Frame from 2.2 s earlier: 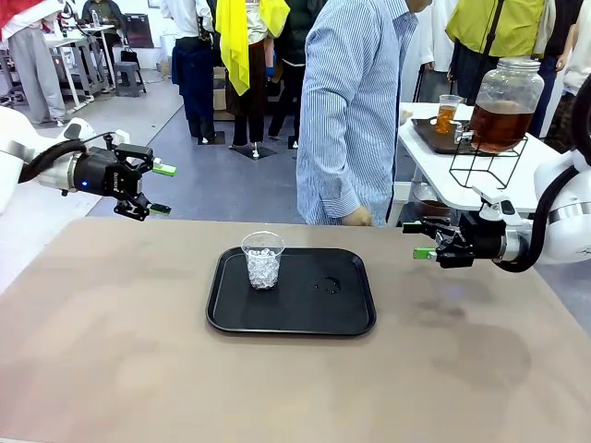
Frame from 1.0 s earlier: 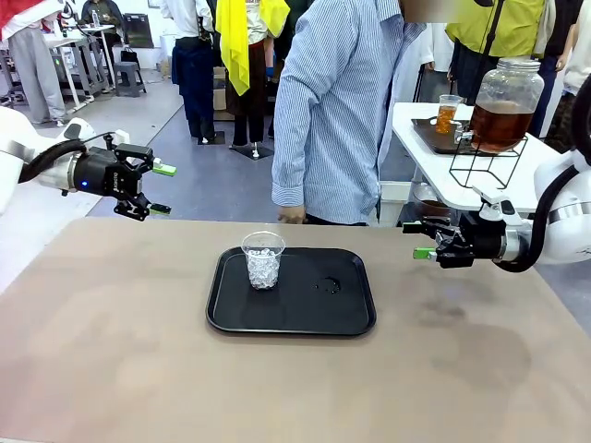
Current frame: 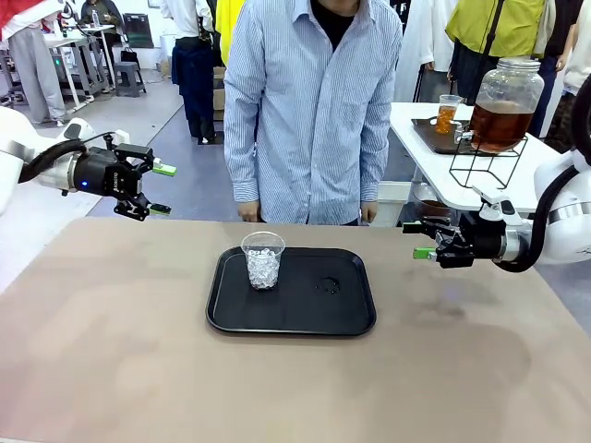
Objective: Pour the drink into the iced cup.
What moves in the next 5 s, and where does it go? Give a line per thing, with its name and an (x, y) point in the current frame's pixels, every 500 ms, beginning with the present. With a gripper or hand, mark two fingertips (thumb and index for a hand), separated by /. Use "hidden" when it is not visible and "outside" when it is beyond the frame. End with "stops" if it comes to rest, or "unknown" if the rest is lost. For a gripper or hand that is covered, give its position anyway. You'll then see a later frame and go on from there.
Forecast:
hand on the left: (258, 220)/(253, 225) (253, 193)/(251, 204) (263, 195)/(259, 219) (263, 206)/(261, 233) (264, 209)/(262, 237) (259, 209)/(261, 236) (257, 206)/(260, 234) stops
hand on the right: (364, 217)/(368, 222) (375, 219)/(380, 225) (380, 220)/(383, 227) (380, 221)/(385, 228) (380, 221)/(385, 228) (376, 223)/(380, 229) stops
robot's left gripper: (175, 175)/(171, 210) (175, 175)/(171, 210) (175, 175)/(171, 210) (175, 175)/(171, 210) (175, 175)/(171, 210) (173, 176)/(172, 202) (173, 192)/(177, 204) (172, 191)/(176, 203) (176, 210)/(183, 202) (180, 233)/(187, 217) (179, 232)/(186, 216)

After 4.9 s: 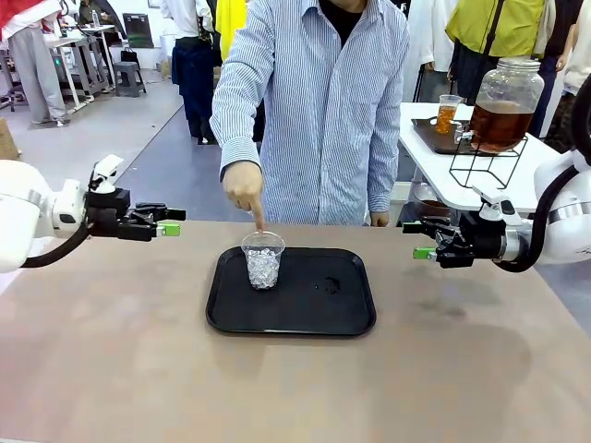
hand on the left: (257, 203)/(260, 231) (256, 202)/(260, 229) (256, 204)/(260, 230) (256, 204)/(260, 231) (256, 205)/(261, 232) (252, 186)/(253, 204) (248, 174)/(243, 183) (244, 207)/(238, 214) (240, 219)/(236, 224) (234, 218)/(229, 224) (234, 219)/(229, 224)
hand on the right: (372, 223)/(378, 229) (371, 223)/(377, 228) (372, 222)/(378, 228) (373, 222)/(378, 228) (372, 222)/(378, 228) (372, 222)/(378, 228) (372, 224)/(378, 229) (371, 225)/(377, 231) (363, 226)/(369, 232) (358, 226)/(364, 231) (358, 224)/(364, 230)
robot's left gripper: (179, 231)/(186, 216) (190, 245)/(198, 227) (206, 253)/(212, 231) (217, 256)/(220, 233) (226, 263)/(230, 241) (235, 270)/(239, 249) (243, 270)/(247, 249) (246, 269)/(250, 248) (251, 276)/(256, 254) (258, 276)/(261, 254) (266, 275)/(268, 253)

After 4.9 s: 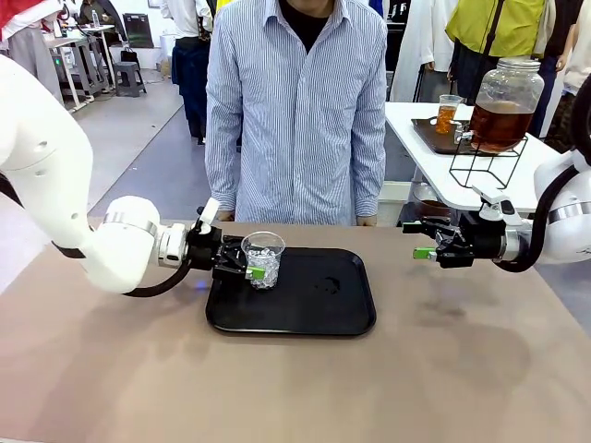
clear plastic cup with ice: (263, 261) (264, 259) (267, 260) (275, 214) (279, 188) stops
hand on the left: (234, 219)/(229, 224) (235, 219)/(230, 224) (236, 220)/(232, 225) (244, 220)/(239, 226) (252, 220)/(247, 226) (270, 203)/(264, 210) (301, 165)/(296, 175) (322, 145)/(282, 149) (312, 164)/(257, 165) (306, 171)/(260, 174) (305, 173)/(261, 174)
hand on the right: (358, 224)/(364, 230) (357, 224)/(363, 230) (358, 224)/(364, 230) (364, 224)/(370, 230) (372, 223)/(377, 229) (377, 223)/(382, 229) (379, 224)/(384, 230) (382, 224)/(386, 230) (384, 224)/(389, 229) stops
robot's left gripper: (265, 275)/(267, 253) (270, 274)/(271, 253) (274, 271)/(275, 257) (282, 230)/(281, 218) (289, 188)/(287, 178) stops

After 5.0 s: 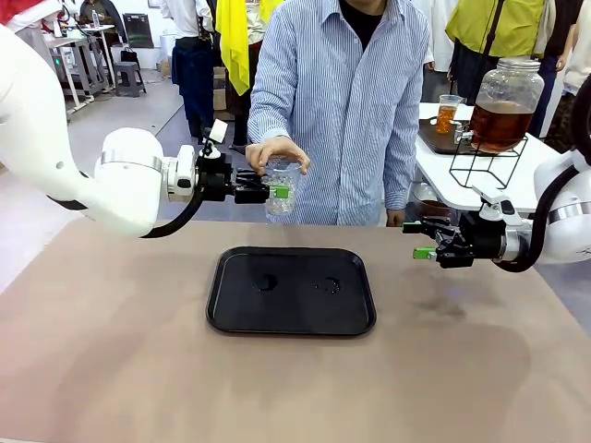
clear plastic cup with ice: (281, 186) (280, 186) (279, 184) (278, 180) (277, 178) (273, 183) (305, 181) (383, 165) (415, 163) (446, 161) (448, 161)
hand on the left: (305, 173)/(261, 174) (304, 172)/(261, 174) (302, 170)/(261, 171) (301, 165)/(263, 162) (301, 163)/(266, 156) (296, 169)/(264, 161) (327, 165)/(304, 164) (403, 144)/(399, 155) (435, 133)/(435, 139) (466, 121)/(471, 123) (470, 120)/(474, 123)
hand on the right: (388, 221)/(392, 228) (386, 221)/(391, 227) (384, 221)/(390, 227) (383, 221)/(389, 227) (382, 220)/(388, 225) (376, 219)/(381, 223) (376, 200)/(379, 207) (394, 167)/(395, 177) (416, 164)/(421, 167) (439, 162)/(448, 158) (442, 160)/(451, 157)
robot's left gripper: (289, 193)/(286, 183) (289, 193)/(286, 182) (285, 194)/(283, 180) (265, 194)/(264, 179) (218, 223)/(221, 203) (193, 247)/(200, 222) stops

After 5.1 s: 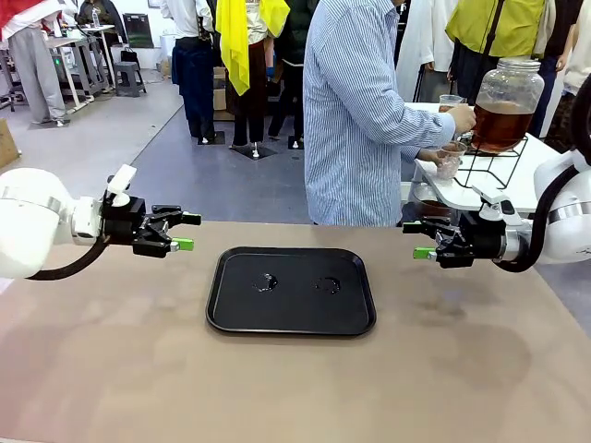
clear plastic cup with ice: (449, 161) (448, 161) (448, 161) (448, 161) (449, 161) (449, 160) (448, 159) (443, 156) (434, 148) (439, 133) (452, 118)
hand on the left: (471, 120)/(475, 123) (474, 123)/(477, 127) (474, 123)/(477, 127) (474, 123)/(477, 127) (474, 123)/(477, 127) (470, 122)/(475, 125) (466, 122)/(471, 122) (460, 126)/(466, 126) (452, 135)/(459, 140) (434, 154)/(438, 163) (412, 176)/(411, 189)
hand on the right: (442, 160)/(452, 156) (440, 159)/(451, 156) (441, 159)/(451, 156) (441, 159)/(451, 157) (441, 160)/(451, 157) (441, 159)/(451, 156) (439, 158)/(450, 155) (433, 153)/(444, 149) (424, 143)/(435, 140) (435, 130)/(444, 126) (455, 120)/(460, 112)

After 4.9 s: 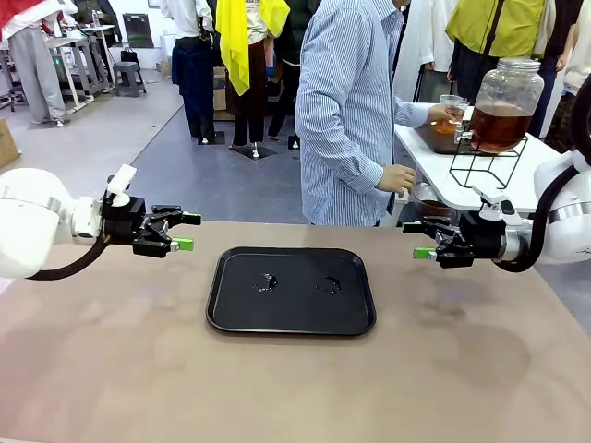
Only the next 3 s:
clear plastic cup with ice: (452, 116) (455, 125) (458, 132) stops
hand on the left: (414, 174)/(413, 188) (408, 181)/(406, 194) (402, 186)/(399, 199) (385, 213)/(380, 221) (351, 227)/(344, 235) outside outside
hand on the right: (455, 118)/(460, 111) (456, 126)/(461, 118) (456, 132)/(463, 124) (413, 128)/(421, 120) outside outside outside

